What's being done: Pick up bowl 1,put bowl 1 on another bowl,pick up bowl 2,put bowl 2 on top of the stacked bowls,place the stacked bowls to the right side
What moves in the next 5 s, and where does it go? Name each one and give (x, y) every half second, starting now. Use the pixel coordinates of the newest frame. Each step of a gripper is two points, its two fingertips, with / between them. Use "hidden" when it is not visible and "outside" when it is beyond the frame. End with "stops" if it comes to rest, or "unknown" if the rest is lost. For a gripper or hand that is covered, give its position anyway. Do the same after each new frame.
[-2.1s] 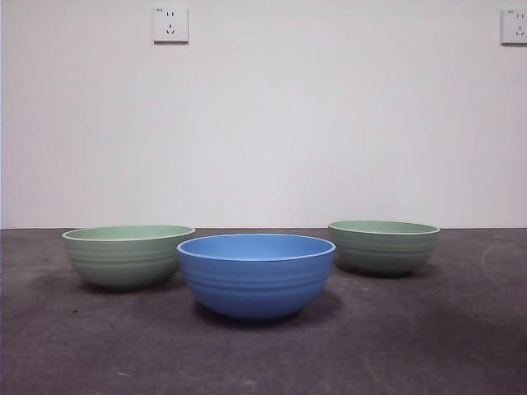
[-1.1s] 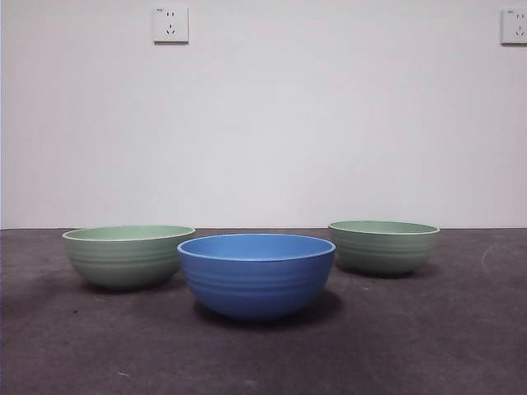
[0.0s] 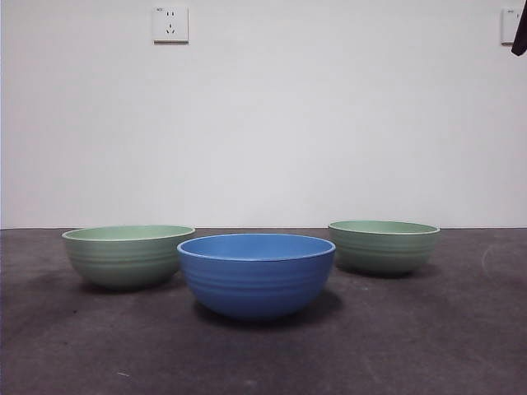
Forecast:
green bowl: (384, 248) (384, 248) (383, 247) (378, 222) (339, 196) (264, 226) (237, 249) (240, 251) stops
green bowl: (128, 257) (128, 257) (128, 257) (128, 257) (128, 257) (128, 257) (128, 257) (128, 257) (128, 257) (126, 251) (141, 178)
blue bowl: (256, 276) (256, 276) (256, 276) (256, 276) (256, 276) (256, 277) (236, 278) (240, 281) stops
left gripper: outside outside outside outside outside outside outside outside (91, 226)/(29, 241) (89, 249)/(58, 256) (94, 177)/(86, 178)
right gripper: outside (444, 147)/(524, 177) (417, 223)/(470, 244) (418, 221)/(428, 228) (385, 200)/(391, 203) (315, 228)/(322, 230) (284, 238)/(315, 248) (278, 193)/(318, 205) outside outside outside

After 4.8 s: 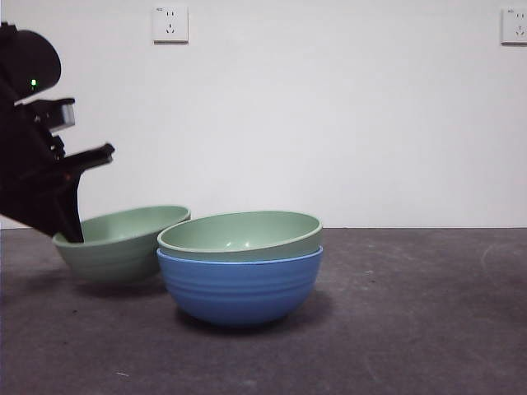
green bowl: (240, 251) (241, 251) (241, 252) (241, 253) (241, 253) (241, 253) (237, 252) (258, 204) (393, 205) (422, 230) (424, 239)
green bowl: (123, 244) (167, 138) (227, 218) (240, 235) (240, 235) (240, 235) (236, 233) (257, 187) (392, 189) (421, 214) (422, 224)
blue bowl: (240, 281) (240, 281) (240, 281) (240, 281) (240, 281) (241, 281) (237, 280) (258, 231) (393, 225) (422, 248) (423, 254)
left gripper: (80, 250)/(72, 251) (117, 132)/(110, 133) (182, 216)/(175, 215) (211, 220)/(180, 221) (211, 77)/(174, 92) outside outside outside outside outside outside
right gripper: outside outside outside outside (371, 12)/(453, 64) (295, 169)/(378, 210) (276, 247)/(325, 271) (305, 206)/(332, 221) (431, 205)/(455, 216) (457, 231)/(483, 241) (448, 227)/(493, 255)

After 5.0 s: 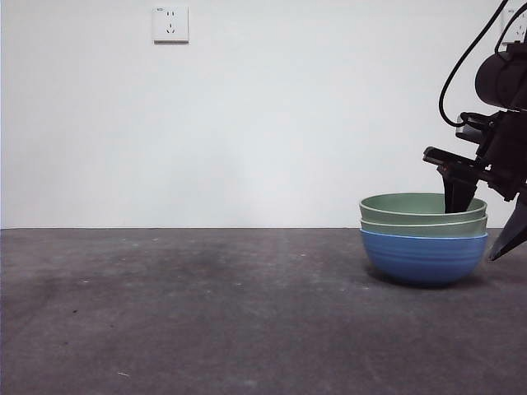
right gripper: (446, 231)/(492, 259) (485, 129)/(525, 156) outside outside outside outside outside outside outside outside outside

